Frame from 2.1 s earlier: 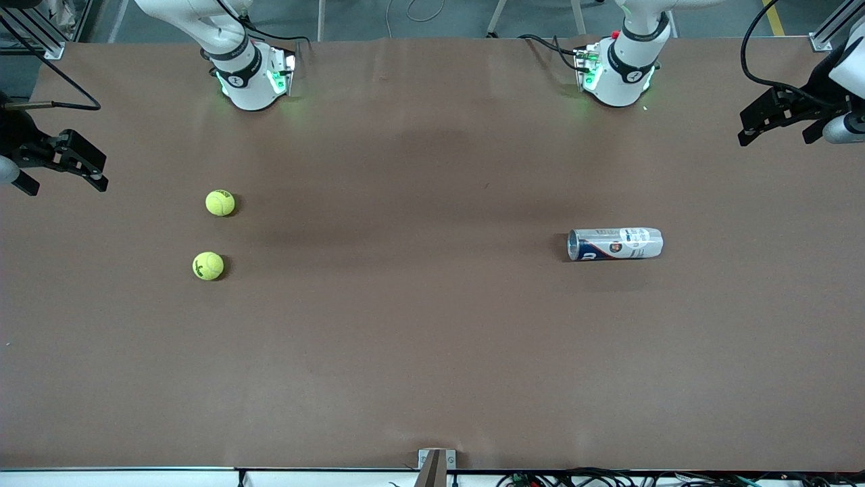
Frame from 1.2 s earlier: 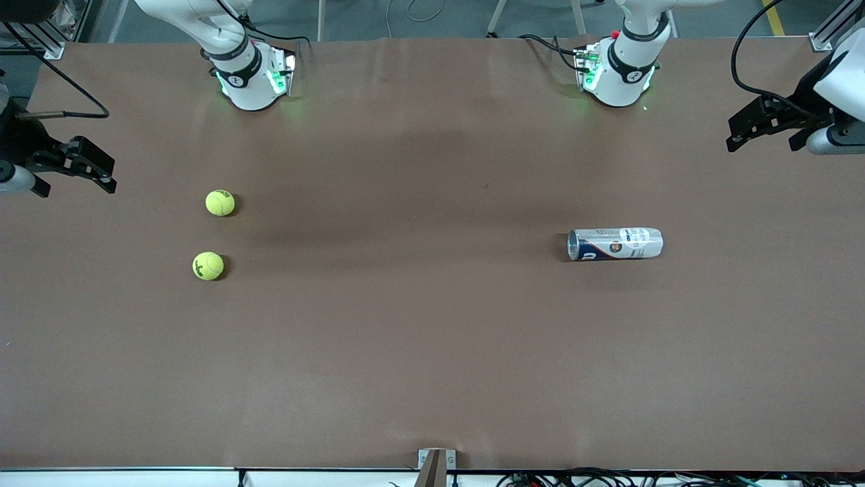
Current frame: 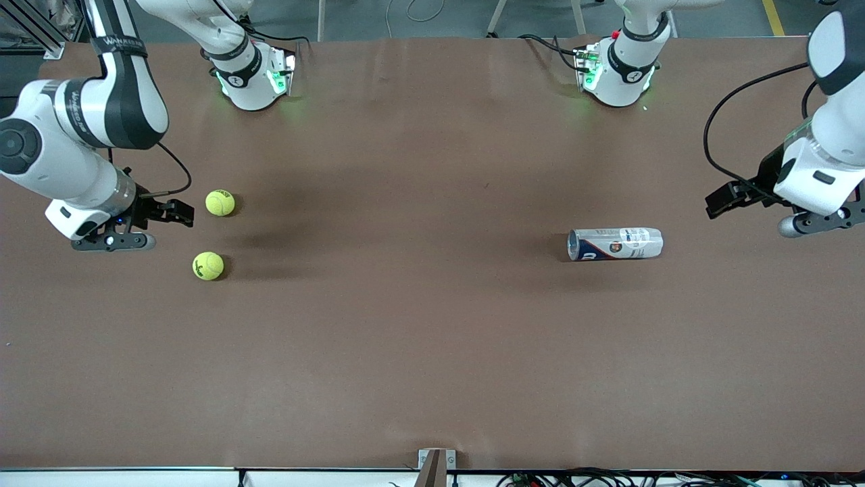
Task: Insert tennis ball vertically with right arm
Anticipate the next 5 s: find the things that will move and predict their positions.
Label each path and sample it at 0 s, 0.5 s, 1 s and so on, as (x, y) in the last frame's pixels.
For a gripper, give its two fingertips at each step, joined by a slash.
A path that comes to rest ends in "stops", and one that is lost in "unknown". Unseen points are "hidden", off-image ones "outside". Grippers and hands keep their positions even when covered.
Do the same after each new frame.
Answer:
yellow tennis ball: (208, 265) (208, 265) (208, 265) (208, 265) (208, 265) (203, 266) (202, 270) (193, 284) (199, 294) stops
white and blue tennis ball can: (615, 243) (615, 243) (615, 243) (615, 243) (615, 243) (615, 243) (615, 243) (615, 242) (613, 244) (602, 250) (560, 254)
robot's left gripper: (712, 214)/(762, 203) (709, 234)/(752, 212) (682, 256)/(707, 224) (655, 283)/(662, 246) (634, 273)/(635, 236) (621, 265)/(620, 230) (613, 258)/(612, 224) (617, 259)/(616, 225) (620, 256)/(619, 228) (617, 260)/(616, 234) (568, 273)/(567, 245)
robot's right gripper: (146, 225)/(188, 222) (162, 244)/(201, 243) (171, 259)/(208, 258) (181, 266)/(217, 264) (189, 269)/(224, 268) (188, 270)/(217, 269) (195, 273)/(219, 271) (179, 290)/(205, 287) (193, 299)/(220, 298) stops

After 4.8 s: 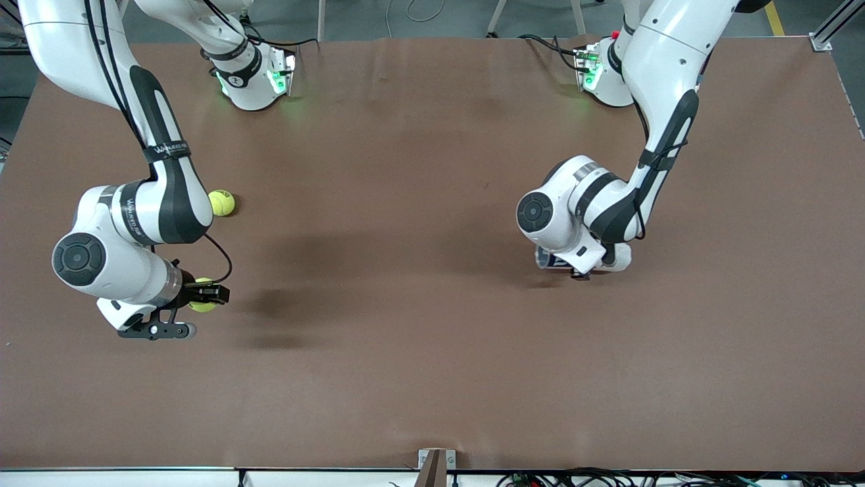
yellow tennis ball: (203, 295) (212, 287) (258, 260) (308, 234) (345, 217) (347, 220) (354, 229) (362, 235) (361, 235) (373, 255) (374, 257)
white and blue tennis ball can: (582, 256) (517, 251) (444, 245) (404, 244) (377, 241) (375, 243) (374, 248) stops
robot's left gripper: (589, 269)/(588, 242) (522, 268)/(523, 240) (445, 265)/(449, 237) (388, 261)/(393, 234) (372, 260)/(378, 232) (371, 265)/(376, 236) stops
robot's right gripper: (193, 300)/(221, 300) (198, 293)/(226, 294) (250, 262)/(278, 265) (312, 231)/(339, 237) (335, 218)/(363, 223) (336, 220)/(364, 226) (344, 232)/(371, 238) (352, 238)/(378, 244) (349, 235)/(377, 241) (339, 234)/(378, 244) (212, 231)/(255, 236)

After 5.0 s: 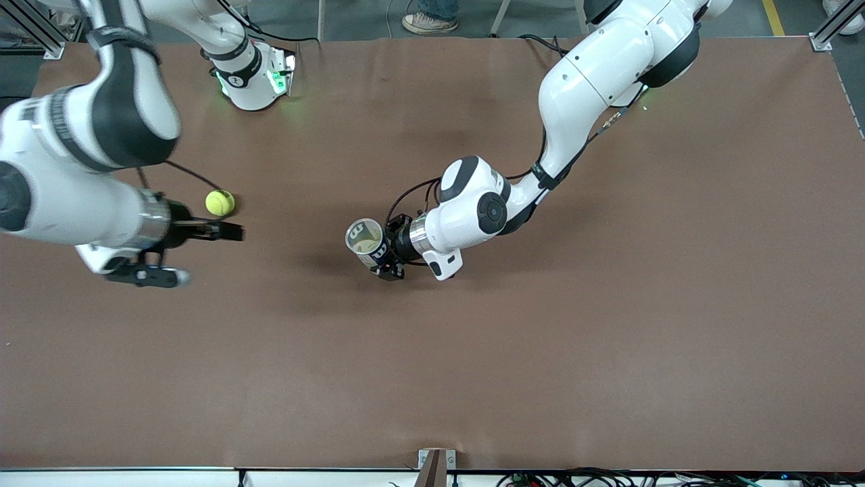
yellow tennis ball: (220, 203) (220, 203) (220, 203) (220, 203) (218, 203) (213, 203) (205, 203) (197, 203) (240, 210) (293, 218) (338, 226)
robot's right gripper: (205, 231)/(247, 235) (145, 225)/(182, 225) (182, 208)/(215, 208) (180, 203)/(212, 203) (194, 206)/(225, 207) (203, 206)/(231, 207) (210, 204)/(230, 204) (198, 209)/(219, 207) (206, 207)/(234, 209) (286, 214)/(314, 219) (329, 231)/(355, 238)

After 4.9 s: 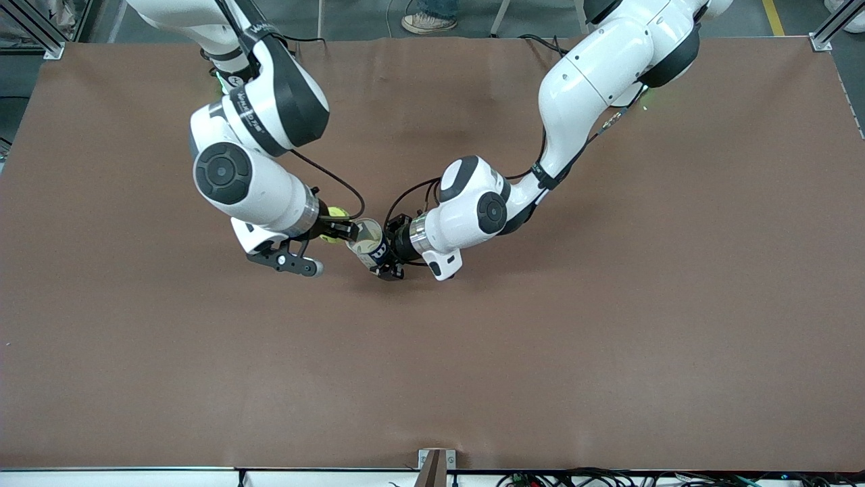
yellow tennis ball: (374, 257) (374, 257) (374, 257) (375, 258) (375, 261) (376, 264) (380, 267) (386, 271) stops
yellow tennis ball: (334, 225) (351, 231) (364, 239) (368, 247) (368, 250) (369, 252) (373, 254) (379, 257) stops
robot's left gripper: (371, 270)/(376, 242) (371, 270)/(376, 242) (371, 270)/(376, 242) (372, 270)/(376, 243) (372, 276)/(375, 248) (372, 277)/(373, 250) (375, 283)/(377, 247) (382, 287)/(384, 252) (397, 290)/(399, 255) (418, 297)/(421, 262) (487, 304)/(500, 270)
robot's right gripper: (322, 229)/(349, 236) (341, 236)/(367, 243) (344, 238)/(373, 245) (336, 237)/(377, 248) (253, 199)/(299, 209) (100, 162)/(145, 167) (54, 145)/(103, 151) (9, 155)/(67, 160) outside/(44, 176) (15, 187)/(73, 190) (31, 186)/(89, 187)

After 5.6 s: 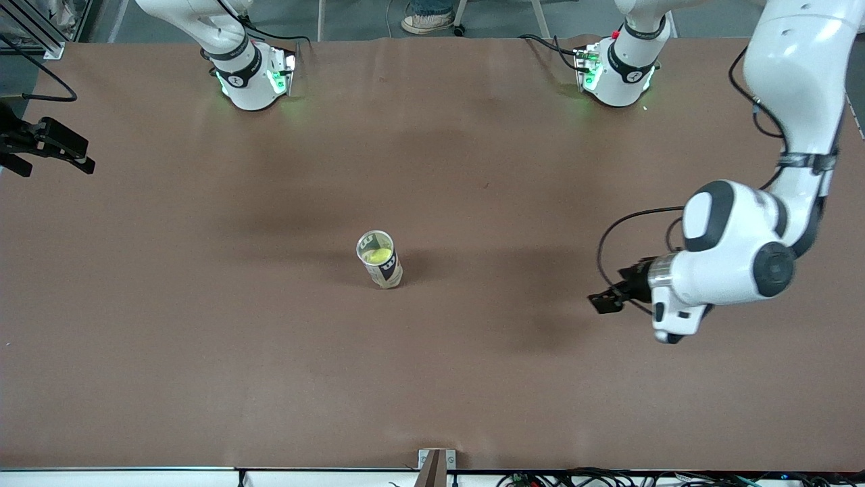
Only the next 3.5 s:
robot's left gripper: (590, 300)/(618, 276) (655, 279)/(692, 263) (702, 238)/(752, 233) (722, 197)/(779, 195) (739, 151)/(801, 153) (740, 127)/(802, 129) stops

